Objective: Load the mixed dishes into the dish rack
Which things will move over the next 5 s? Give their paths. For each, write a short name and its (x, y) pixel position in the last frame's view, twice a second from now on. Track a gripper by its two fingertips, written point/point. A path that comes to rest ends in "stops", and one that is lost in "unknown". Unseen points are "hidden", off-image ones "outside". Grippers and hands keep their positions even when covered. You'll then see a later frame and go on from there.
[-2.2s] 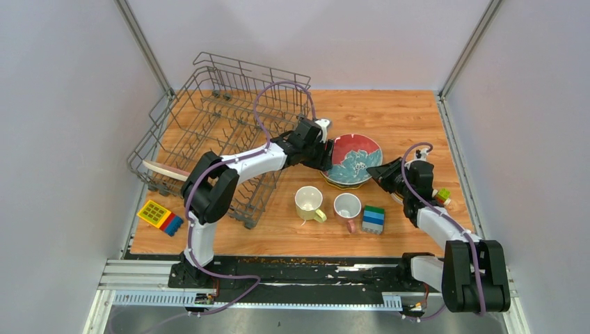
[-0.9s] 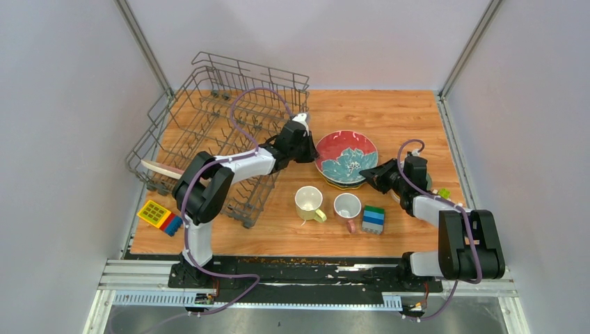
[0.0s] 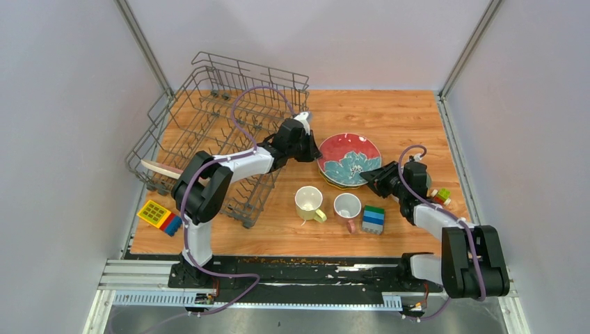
red and teal floral plate: (349, 160) (351, 158) (351, 156) (352, 153) (352, 150) (349, 148) (346, 150) (343, 149) (341, 146) (323, 148) (310, 145)
robot's left gripper: (323, 157)/(323, 157) (324, 154)/(324, 154) (321, 159)/(328, 159) (324, 154)/(335, 154) (334, 155)/(343, 154) (335, 155)/(344, 153) (327, 155)/(336, 153) (326, 151)/(326, 151) (325, 150)/(325, 149) (309, 147)/(309, 147) (300, 145)/(300, 144)
robot's right gripper: (360, 173)/(362, 177) (362, 175)/(363, 177) (363, 168)/(364, 170) (365, 166)/(365, 168) (362, 163)/(362, 165) (362, 163)/(362, 165) (359, 166)/(360, 168) (357, 167)/(358, 168) (355, 165)/(356, 169) (354, 159)/(357, 166) (354, 157)/(357, 164)

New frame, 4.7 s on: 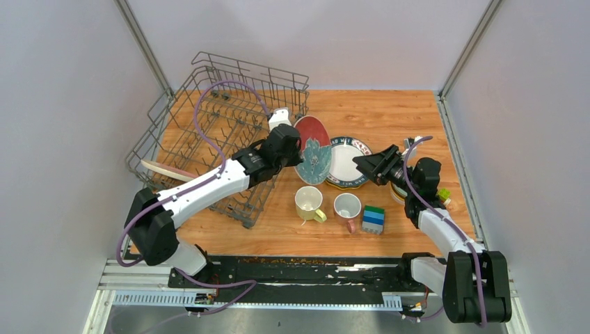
red and teal floral plate: (312, 150) (310, 142) (287, 119) (248, 101) (209, 87) (193, 98) (209, 102) (247, 103) (278, 90) (231, 119) (205, 132)
robot's left gripper: (298, 151)/(299, 151) (296, 145)/(297, 144) (275, 127)/(276, 127) (243, 110)/(243, 110) (211, 105)/(211, 105) (190, 112)/(191, 111) (187, 119)/(188, 119) (240, 109)/(240, 108) (265, 110)/(267, 110) (221, 122)/(222, 121) (195, 135)/(196, 134)
robot's right gripper: (354, 158)/(357, 164) (354, 157)/(357, 164) (355, 156)/(358, 163) (354, 156)/(358, 163) (354, 156)/(358, 163) (353, 158)/(356, 166) (352, 155)/(355, 163) (351, 154)/(354, 161) (353, 152)/(356, 158) (357, 151)/(361, 157) (358, 131)/(363, 137)

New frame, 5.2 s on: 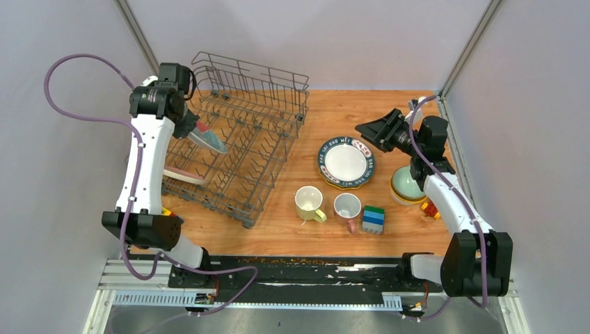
red and teal floral plate: (202, 135) (196, 144) (186, 147) (184, 149) (185, 151) (186, 153) (185, 156) (185, 156) (185, 152) (177, 143) (170, 137)
robot's left gripper: (185, 133)/(186, 132) (183, 141)/(183, 140) (170, 144)/(170, 143) (168, 144)/(168, 143) (170, 143)/(171, 142) (175, 151)/(176, 151) (170, 154)/(176, 150) (164, 159)/(176, 150) (172, 148)/(172, 148) (160, 138)/(160, 138) (154, 131)/(154, 131)

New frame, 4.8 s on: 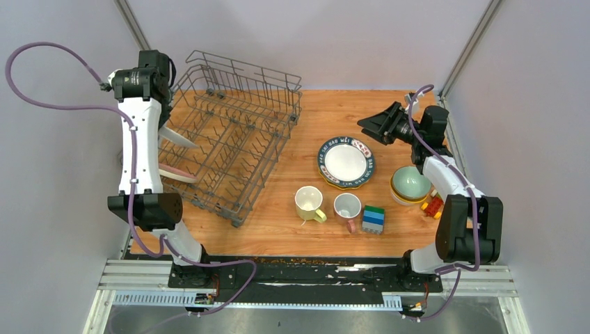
red and teal floral plate: (169, 135) (172, 143) (172, 145) (166, 135) (164, 141) (166, 149) (168, 147) (179, 138) (198, 129) (199, 136) (197, 139)
grey wire dish rack: (213, 137) (213, 137) (213, 137) (213, 137) (213, 137) (215, 137) (228, 137) (245, 137) stops
cream and pink plate: (166, 171) (166, 171) (166, 171) (166, 171) (166, 171) (167, 170) (175, 165) (188, 158) stops
robot's left gripper: (153, 129)/(153, 129) (156, 138)/(156, 138) (155, 139)/(155, 139) (146, 124)/(146, 124) (144, 132)/(144, 132) (146, 138)/(146, 138) (145, 136)/(145, 136) (164, 117)/(164, 117) (185, 117)/(185, 117) (187, 127)/(187, 127) (183, 128)/(183, 128)
robot's right gripper: (359, 121)/(363, 128) (360, 121)/(363, 128) (338, 106)/(343, 110) (305, 77)/(318, 77) (285, 80)/(301, 76) (295, 79)/(308, 76) (313, 86)/(325, 85) (336, 98)/(350, 101) (331, 100)/(350, 102) stops

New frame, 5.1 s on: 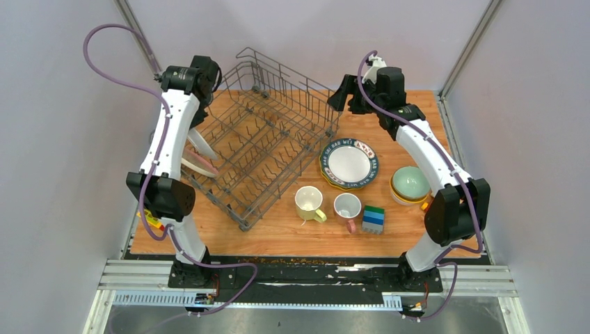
red and teal floral plate: (196, 139) (202, 145) stops
robot's left gripper: (183, 130)/(183, 130) (190, 134)/(190, 134) (185, 144)/(190, 141) (173, 145)/(193, 137) (166, 129)/(195, 115) (244, 118)/(273, 120) (287, 138)/(314, 149) (281, 143)/(308, 154) (282, 149)/(309, 159) (279, 150)/(305, 161) (277, 150)/(304, 161)
robot's right gripper: (330, 101)/(348, 102) (328, 103)/(346, 104) (329, 102)/(348, 102) (334, 102)/(353, 103) (350, 127)/(370, 132) (357, 155)/(376, 163) (362, 162)/(377, 171) (365, 169)/(378, 176) (368, 175)/(375, 179) stops

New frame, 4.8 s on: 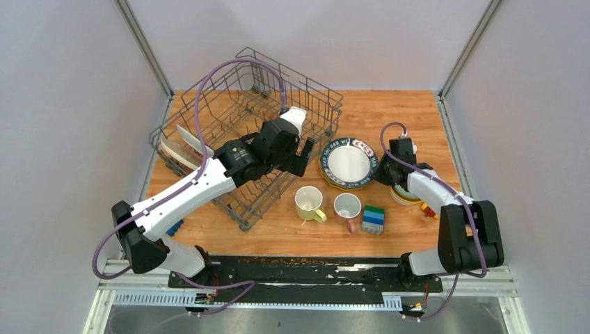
white plate with dark lettered rim: (349, 162) (349, 162) (348, 163) (348, 163) (352, 164) (358, 166) (362, 164) (364, 157) (362, 155) (355, 153) (345, 157)
robot's left gripper: (277, 150)/(303, 161) (278, 151)/(304, 163) (278, 152)/(304, 163) (278, 154)/(304, 165) (277, 154)/(303, 166) (283, 153)/(309, 164) (297, 153)/(322, 164) (309, 160)/(334, 169) (317, 147)/(338, 149) (327, 141)/(337, 141) (325, 145)/(325, 145)
robot's right gripper: (371, 175)/(374, 177) (372, 174)/(374, 175) (368, 175)/(372, 178) (369, 176)/(371, 178) (372, 172)/(374, 173) (377, 168)/(378, 169) (388, 173)/(389, 175) (390, 168)/(391, 169) (388, 166)/(389, 167) (385, 163)/(385, 164) (375, 160)/(375, 165)

